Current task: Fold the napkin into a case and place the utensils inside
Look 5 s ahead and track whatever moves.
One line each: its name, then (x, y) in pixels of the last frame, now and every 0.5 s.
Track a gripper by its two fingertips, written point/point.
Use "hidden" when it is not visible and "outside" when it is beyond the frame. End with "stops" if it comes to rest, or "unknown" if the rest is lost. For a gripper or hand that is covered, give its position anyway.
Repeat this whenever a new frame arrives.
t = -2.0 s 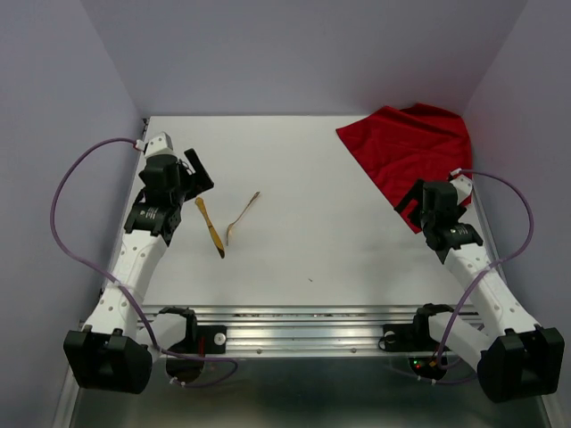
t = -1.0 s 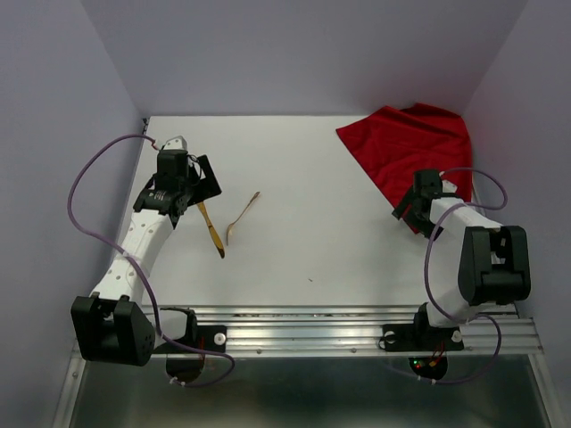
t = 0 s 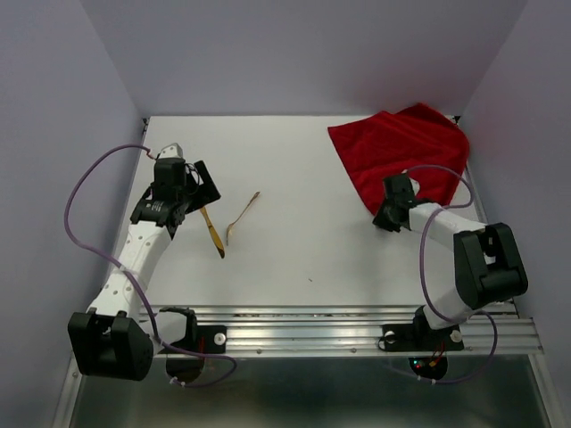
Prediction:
red cloth napkin: (401, 158) (370, 177) (360, 184) (360, 184) (360, 184) (361, 184) (362, 182) (361, 183) (357, 174) (359, 182) (364, 193)
robot's left gripper: (188, 202)/(215, 191) (200, 197)/(225, 186) (236, 209)/(262, 202) (268, 232)/(290, 228) (274, 226)/(293, 223) (288, 227)/(288, 227) (292, 209)/(292, 209) (298, 204)/(298, 204) (299, 188)/(299, 188) (300, 171)/(300, 171) (303, 190)/(303, 190)
robot's right gripper: (376, 224)/(376, 224) (285, 214)/(296, 216) (351, 186)/(371, 193) (372, 198)/(396, 208) (375, 198)/(400, 209) (376, 198)/(401, 209) (387, 216)/(410, 229) (386, 226)/(398, 236) (395, 199)/(395, 199) (405, 187)/(405, 187) (411, 207)/(411, 207)

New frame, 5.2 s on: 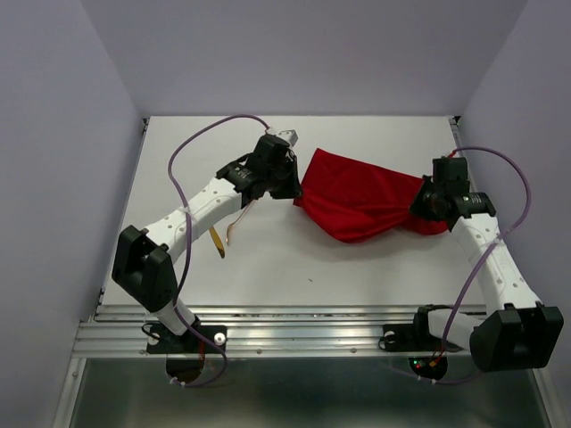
red cloth napkin: (365, 197) (371, 191) (368, 191) (363, 189) (362, 188) (361, 188) (360, 188) (360, 188) (355, 188) (346, 196) (341, 209)
robot's left gripper: (303, 193)/(303, 193) (306, 181)/(306, 181) (297, 177)/(297, 177) (294, 176)/(294, 176) (294, 178)/(294, 178) (294, 178)/(294, 178) (295, 178)/(295, 178) (295, 179)/(295, 179) (292, 179)/(292, 179) (268, 183)/(268, 183) (258, 228)/(258, 228)
robot's right gripper: (413, 209)/(413, 209) (399, 177)/(414, 184) (396, 192)/(415, 201) (397, 219)/(410, 228) (375, 232)/(384, 236) (372, 230)/(384, 234) (372, 227)/(382, 230) (370, 223)/(384, 228) (379, 224)/(379, 224) (397, 224)/(397, 224) (379, 245)/(392, 253)

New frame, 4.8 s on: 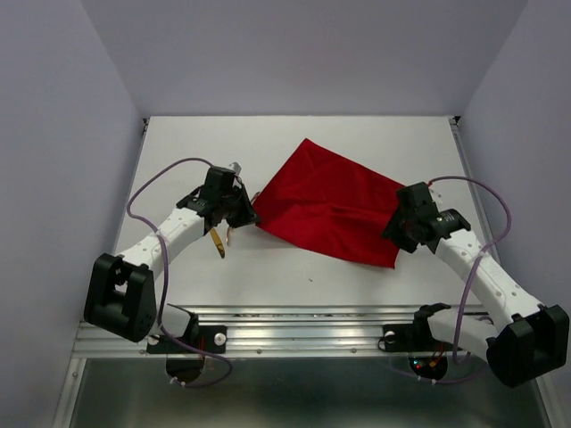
red cloth napkin: (341, 207) (341, 212) (340, 211) (337, 208) (336, 206) (335, 204) (335, 204) (360, 180) (360, 148) (349, 176) (338, 205)
robot's left gripper: (260, 219)/(260, 219) (259, 227)/(259, 227) (260, 226)/(260, 226) (260, 226)/(260, 226) (261, 227)/(261, 227) (261, 227)/(261, 227) (261, 227)/(261, 227) (274, 149)/(274, 149) (263, 111)/(263, 111) (225, 108)/(225, 108) (233, 125)/(233, 125)
robot's right gripper: (385, 236)/(396, 242) (380, 261)/(392, 269) (388, 274)/(402, 286) (383, 264)/(396, 273) (381, 257)/(393, 266) (385, 256)/(391, 260) (388, 256)/(388, 256) (418, 149)/(418, 149) (470, 94)/(470, 94) (503, 100)/(503, 100) (472, 126)/(472, 126)

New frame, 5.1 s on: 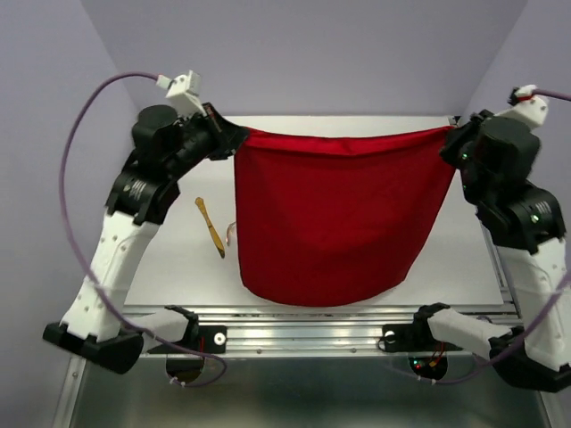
red cloth napkin: (335, 212) (337, 208) (336, 201) (335, 201) (334, 207) (332, 214) (332, 218) stops
robot's left gripper: (247, 130)/(247, 130) (273, 147)/(273, 147) (278, 145)/(278, 145) (279, 140)/(279, 140) (269, 164)/(269, 164) (264, 193)/(264, 193) (268, 209)/(268, 209) (268, 213)/(268, 213) (265, 221)/(265, 221) (265, 217)/(265, 217) (265, 226)/(265, 226)
robot's right gripper: (455, 128)/(455, 128) (423, 146)/(423, 146) (408, 137)/(408, 137) (403, 135)/(403, 135) (412, 167)/(412, 167) (408, 200)/(408, 200) (407, 217)/(407, 217) (408, 222)/(408, 222) (407, 228)/(407, 228) (407, 231)/(407, 231) (408, 234)/(408, 234)

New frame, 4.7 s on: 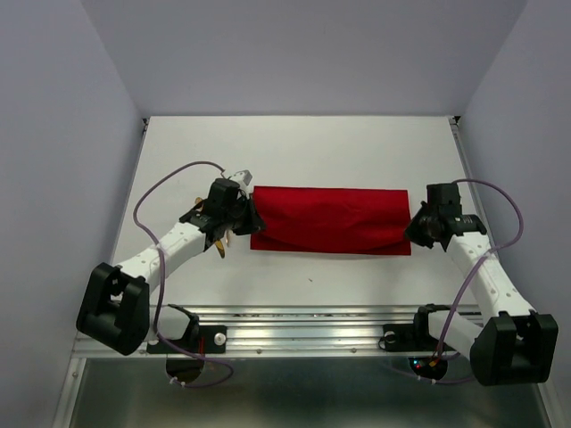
red cloth napkin: (331, 220) (332, 220) (332, 209) (335, 202) (336, 207) (336, 212) (336, 215) (336, 216) stops
robot's left gripper: (265, 225)/(265, 225) (268, 218)/(268, 218) (282, 155)/(282, 155) (285, 154)/(285, 154) (282, 170)/(282, 170) (272, 196)/(272, 196) (268, 208)/(268, 208) (266, 208)/(266, 208) (265, 218)/(265, 218) (267, 224)/(267, 224) (252, 223)/(272, 220)
robot's right gripper: (407, 235)/(407, 235) (412, 221)/(412, 221) (412, 158)/(412, 158) (415, 144)/(415, 144) (413, 168)/(413, 168) (403, 212)/(403, 212) (403, 224)/(403, 224) (403, 230)/(403, 230) (401, 243)/(401, 243) (406, 243)/(406, 243) (399, 232)/(416, 245)

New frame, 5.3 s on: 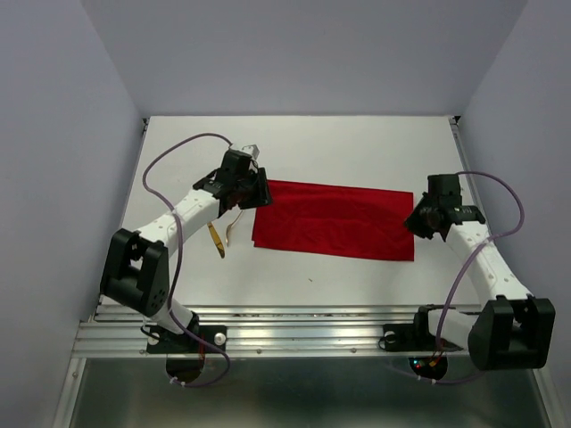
red cloth napkin: (335, 220) (335, 220) (337, 224) (338, 242) (338, 242) (338, 242) (338, 242) (340, 241) stops
robot's left gripper: (262, 203)/(272, 202) (273, 205)/(280, 204) (276, 222)/(283, 221) (267, 241)/(276, 239) (252, 254)/(252, 254) (258, 258)/(258, 258) (260, 263)/(260, 263) stops
robot's right gripper: (406, 225)/(409, 227) (399, 219)/(399, 219) (395, 218)/(395, 218) (395, 213)/(396, 214) (313, 249)/(316, 249) (279, 248)/(282, 248) (268, 270)/(275, 268) (269, 280)/(277, 278) (272, 273)/(272, 273) (272, 265)/(272, 265) (271, 262)/(271, 262)

